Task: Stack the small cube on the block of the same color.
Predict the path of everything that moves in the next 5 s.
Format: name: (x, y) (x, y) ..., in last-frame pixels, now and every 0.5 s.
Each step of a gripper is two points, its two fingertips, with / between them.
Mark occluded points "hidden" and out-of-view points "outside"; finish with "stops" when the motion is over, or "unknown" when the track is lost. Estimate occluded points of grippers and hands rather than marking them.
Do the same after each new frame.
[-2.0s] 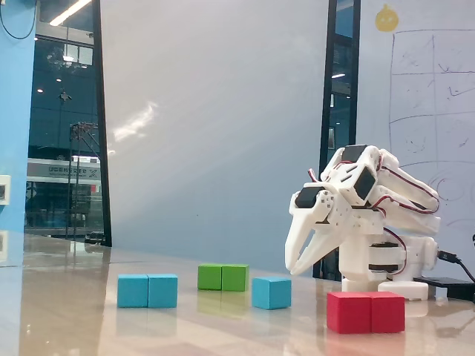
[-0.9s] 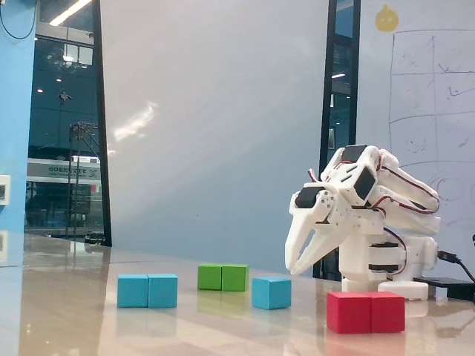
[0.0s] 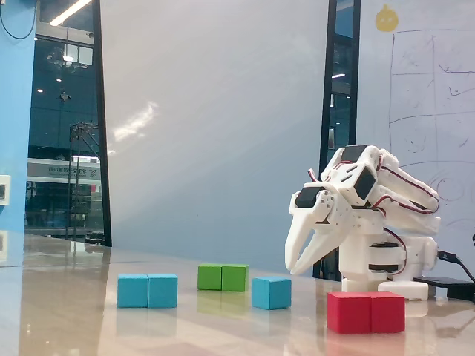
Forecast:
gripper: (293, 272)/(292, 272) (293, 272)/(292, 272) (293, 272)/(292, 272) (293, 272)/(292, 272) (300, 273)/(300, 273) (296, 221)/(296, 221) (275, 189)/(275, 189) (275, 233)/(275, 233) (293, 261)/(293, 261) (291, 273)/(287, 272) (283, 275)/(256, 268)

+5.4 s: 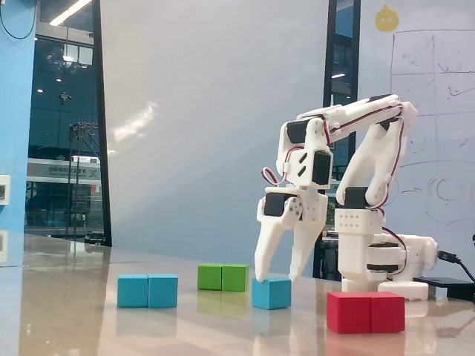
small blue cube: (272, 293) (271, 293) (271, 293) (270, 294) (258, 260) (239, 234) (193, 238) (165, 245) (164, 253) (167, 258) (168, 261)
gripper: (290, 286)/(262, 282) (291, 290)/(262, 288) (290, 296)/(261, 295) (281, 296)/(258, 293) (281, 296)/(261, 293) (253, 228)/(233, 221) (190, 219)/(167, 211) (175, 251)/(151, 246) (175, 258)/(151, 254) (176, 258)/(152, 254) (180, 266)/(155, 263)

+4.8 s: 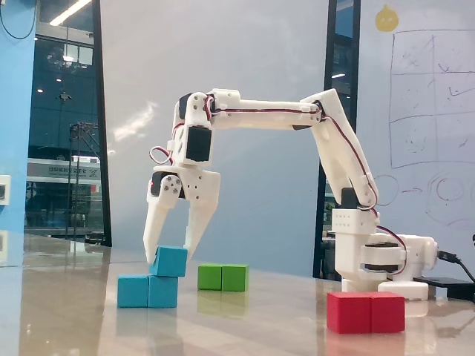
gripper: (180, 266)/(156, 263) (179, 266)/(154, 263) (173, 265)/(149, 262) (174, 270)/(124, 265) (166, 267)/(116, 261) (164, 256)/(117, 248) (167, 223)/(147, 217) (227, 205)/(221, 202) (282, 237)/(282, 237) (288, 267)/(287, 267) (289, 268)/(289, 268)

